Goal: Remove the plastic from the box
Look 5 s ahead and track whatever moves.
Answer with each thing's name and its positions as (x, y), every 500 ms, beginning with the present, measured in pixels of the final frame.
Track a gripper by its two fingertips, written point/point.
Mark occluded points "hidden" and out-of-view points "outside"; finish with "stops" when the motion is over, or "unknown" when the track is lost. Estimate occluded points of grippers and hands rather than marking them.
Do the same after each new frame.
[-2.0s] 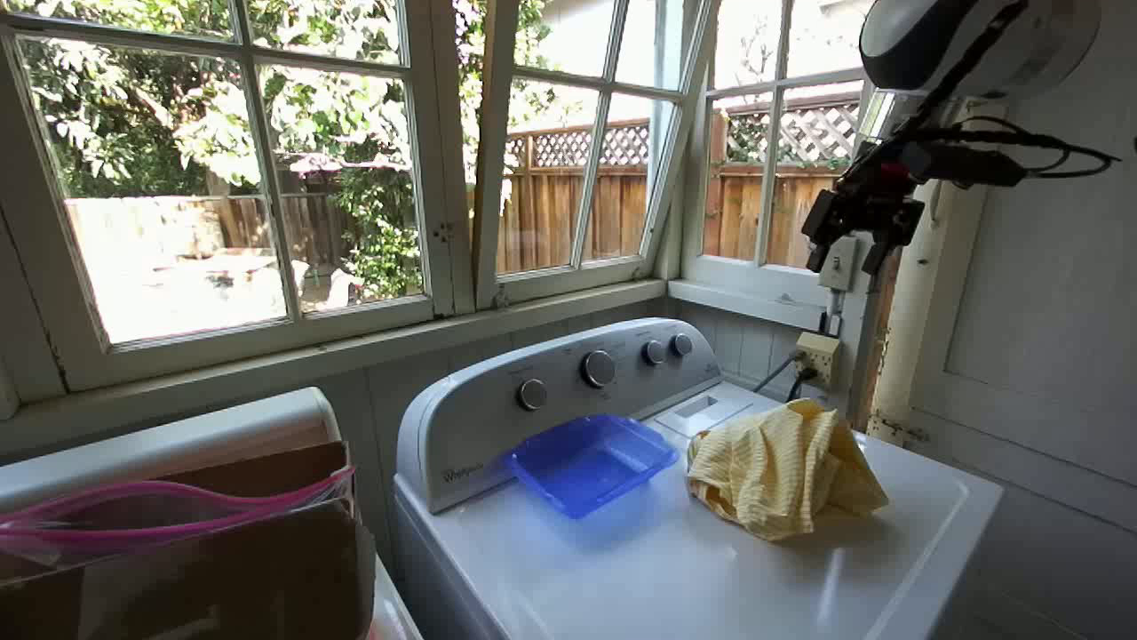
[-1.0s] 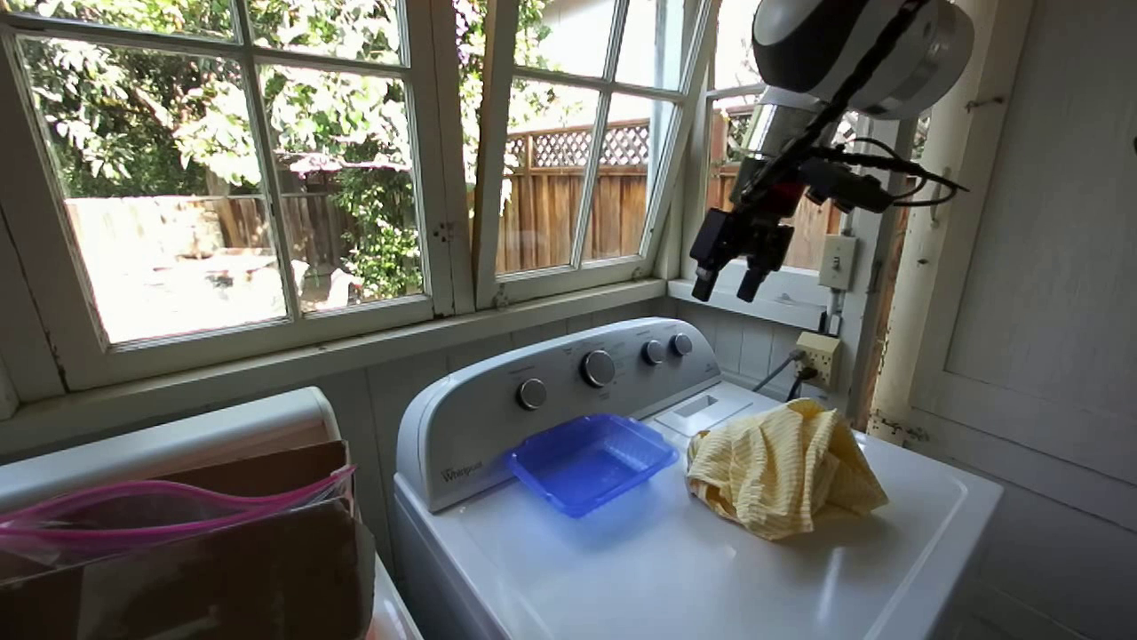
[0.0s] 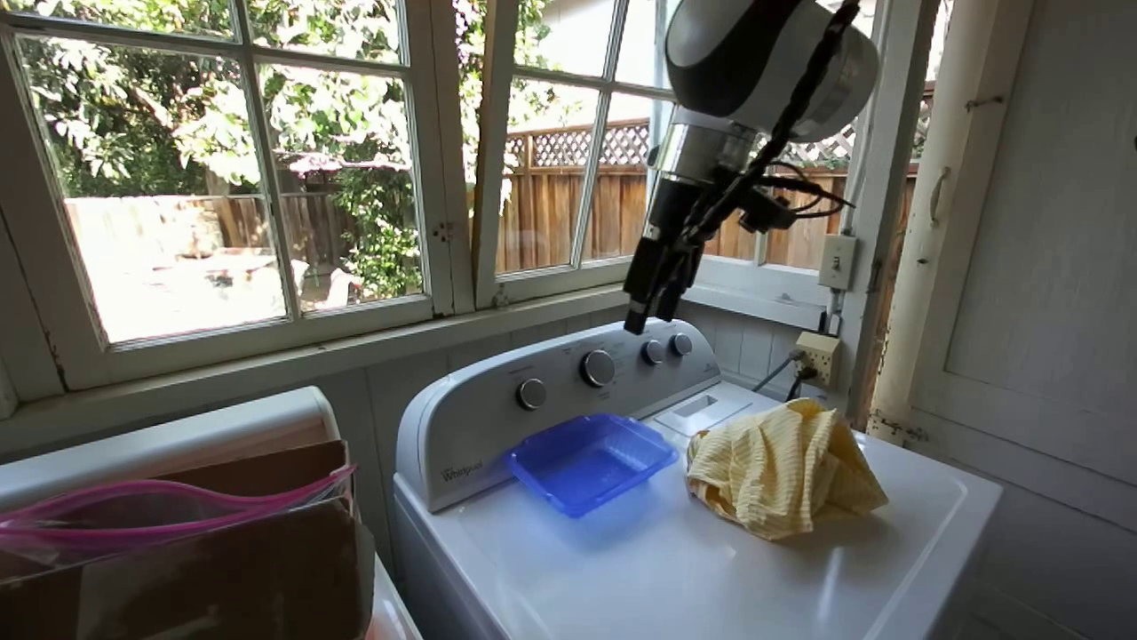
gripper: (666, 320)/(638, 332) (536, 347)/(518, 374) (514, 342)/(499, 372) (448, 355)/(437, 391) (312, 371)/(307, 414) (222, 378)/(215, 422) (184, 423)/(186, 458) (217, 438)/(228, 459) (226, 445)/(235, 465) (201, 488)/(208, 511) (196, 509)/(203, 534)

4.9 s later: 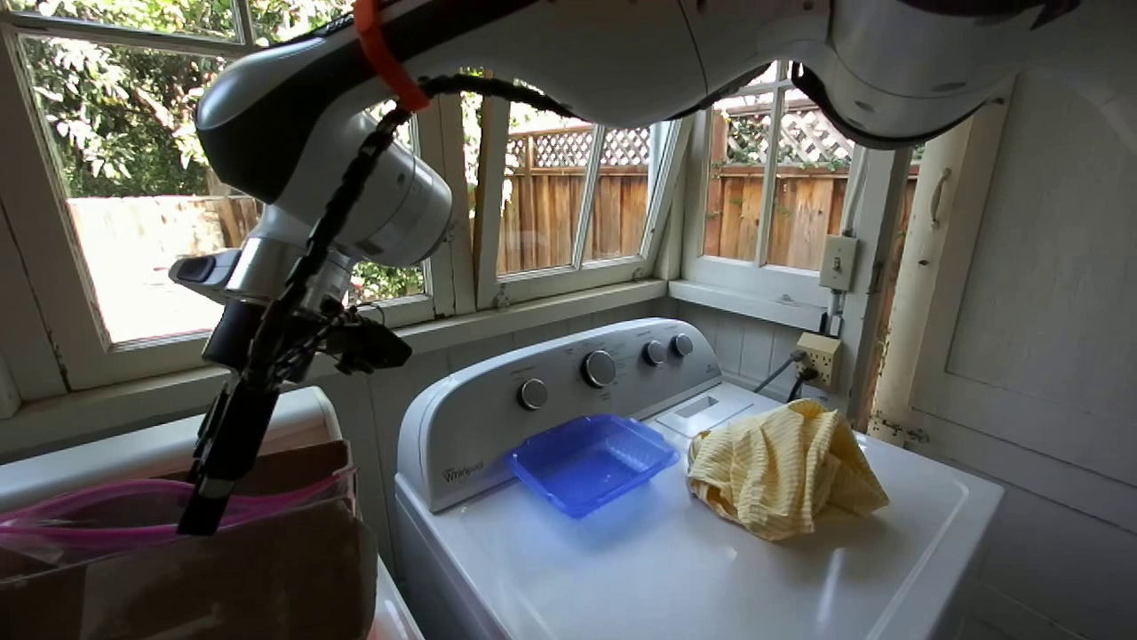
clear Ziploc bag with pink seal: (178, 578) (178, 578) (177, 577) (174, 568) (174, 564) (177, 566) (179, 569) (181, 563) (179, 522) (178, 466) (182, 349)
gripper: (195, 508)/(202, 532) (204, 519)/(217, 548) (205, 505)/(224, 537) (198, 504)/(208, 521) (198, 494)/(208, 513) (205, 489)/(216, 509) (227, 497)/(234, 510) (224, 500)/(224, 501) (198, 476)/(198, 477) (197, 336)/(198, 336) (176, 209)/(177, 209)

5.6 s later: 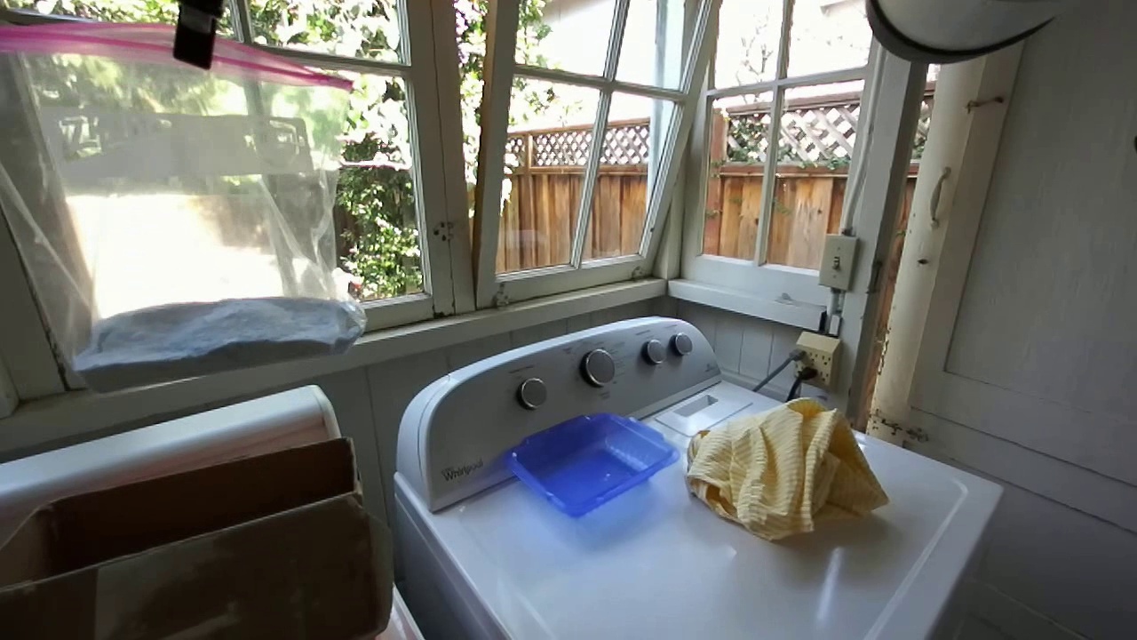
clear Ziploc bag with pink seal: (187, 210) (245, 180) (278, 194) (418, 210) (492, 231) (522, 253) (551, 276) (535, 271) (519, 267) (562, 295) (571, 342)
gripper: (202, 63)/(202, 63) (262, 44)/(261, 44) (297, 72)/(296, 72) (434, 107)/(433, 108) (503, 129)/(501, 129) (575, 160)/(574, 161) (572, 160)/(571, 161) (546, 150)/(546, 152) (544, 177)/(544, 178) (563, 206)/(563, 207) (582, 259)/(582, 260)

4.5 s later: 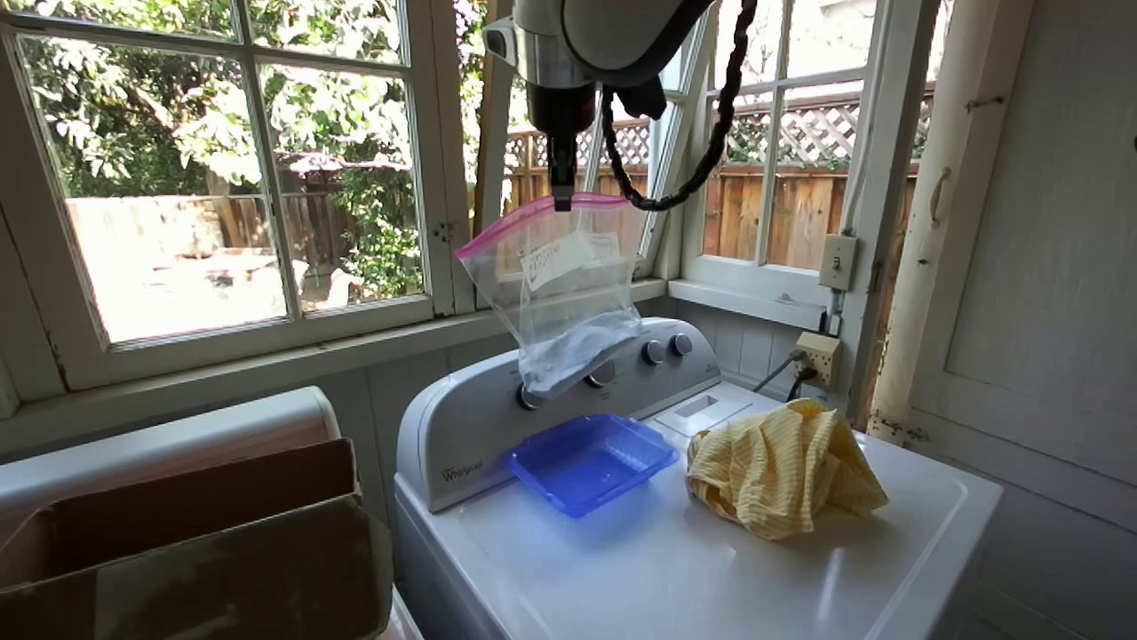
clear Ziploc bag with pink seal: (561, 292) (571, 340) (579, 368) (586, 393) (587, 370) (595, 369) (602, 368) (607, 372) (602, 390) (597, 406) (589, 412)
gripper: (563, 205)/(563, 206) (580, 256)/(580, 257) (592, 288)/(592, 289) (598, 309)/(598, 310) (602, 283)/(602, 284) (612, 290)/(612, 290) (621, 287)/(621, 288) (621, 293)/(621, 294) (611, 314)/(611, 315) (586, 326)/(586, 327) (575, 334)/(575, 334)

